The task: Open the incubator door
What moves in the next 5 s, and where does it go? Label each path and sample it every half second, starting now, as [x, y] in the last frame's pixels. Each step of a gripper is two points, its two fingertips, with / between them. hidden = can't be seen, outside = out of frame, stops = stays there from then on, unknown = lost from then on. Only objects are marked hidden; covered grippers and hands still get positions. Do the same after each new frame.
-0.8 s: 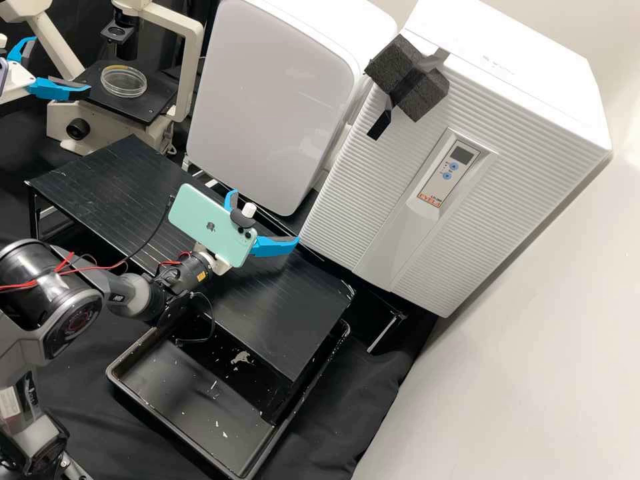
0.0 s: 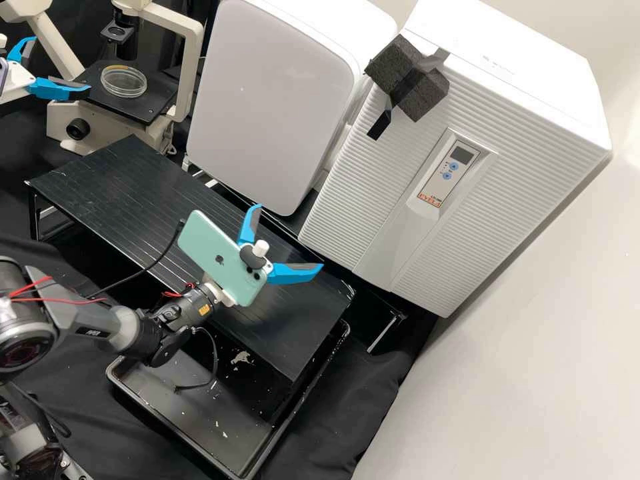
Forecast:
right gripper: [261, 205]/[323, 265] [303, 155]/[370, 224] [315, 136]/[372, 211] [314, 120]/[369, 187] [319, 120]/[372, 181] [325, 126]/[375, 185] [332, 131]/[374, 182] [340, 136]/[372, 176] [343, 140]/[369, 171] [343, 142]/[365, 166] [343, 144]/[362, 165]

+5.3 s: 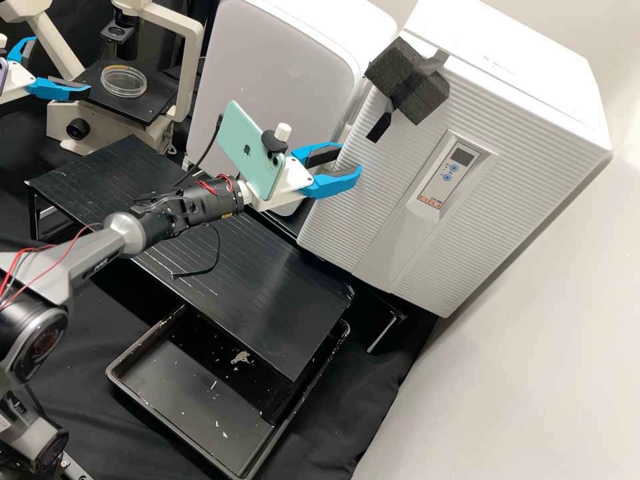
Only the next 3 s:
white ribbed incubator door: [443, 181] [442, 192] [442, 200] stops
right gripper: [342, 146]/[360, 166] [339, 168]/[354, 189] [342, 176]/[356, 203] [298, 127]/[327, 166] [231, 68]/[283, 109] [258, 105]/[311, 141] [321, 173]/[347, 217]

